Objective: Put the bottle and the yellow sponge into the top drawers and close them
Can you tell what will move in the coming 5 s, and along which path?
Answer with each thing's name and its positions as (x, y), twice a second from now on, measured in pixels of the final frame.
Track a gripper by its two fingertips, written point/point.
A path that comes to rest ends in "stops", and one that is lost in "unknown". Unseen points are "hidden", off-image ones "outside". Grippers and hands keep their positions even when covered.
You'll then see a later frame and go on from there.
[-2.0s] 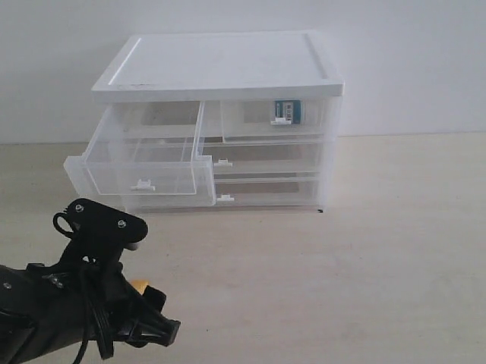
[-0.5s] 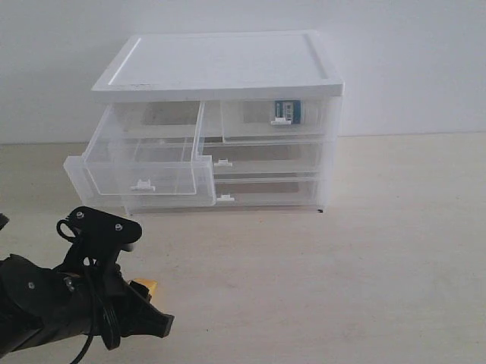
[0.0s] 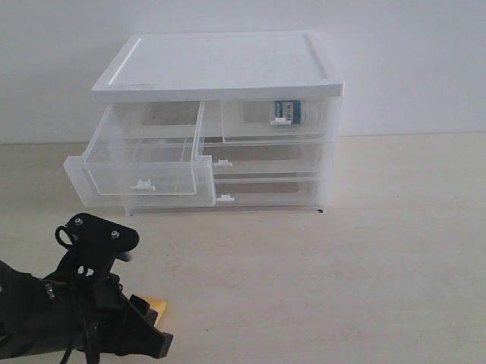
yellow sponge: (148, 312) (184, 347) (200, 197) (185, 156) (162, 143) (151, 139) (152, 152) (151, 158) stops
robot's left gripper: (124, 307)/(152, 319) (165, 328)/(187, 358) (205, 176)/(229, 212) (126, 106)/(150, 127) (132, 117)/(158, 129) (131, 116)/(157, 124) (135, 130)/(161, 138) (124, 116)/(166, 129) (130, 157)/(133, 158) (81, 220)/(84, 221) (137, 199)/(140, 200)

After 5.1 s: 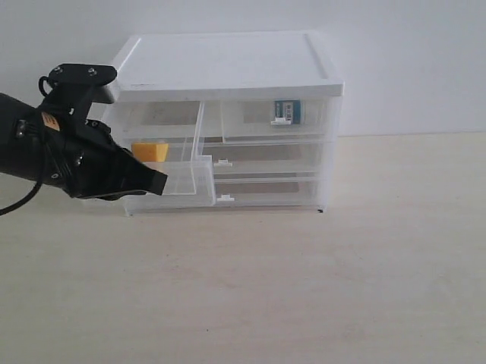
yellow sponge: (150, 159) (153, 146) (156, 133) (157, 130) (157, 130) (160, 120) stops
small clear plastic drawer: (144, 157) (151, 145) (158, 134) (159, 131) (159, 131) (163, 121) stops
robot's left gripper: (141, 186)/(144, 187) (151, 165)/(154, 166) (156, 117)/(159, 118) (155, 120)/(158, 121) (154, 146)/(157, 147) (152, 115)/(155, 116) (153, 115)/(155, 115) (93, 146)/(96, 147) outside outside outside

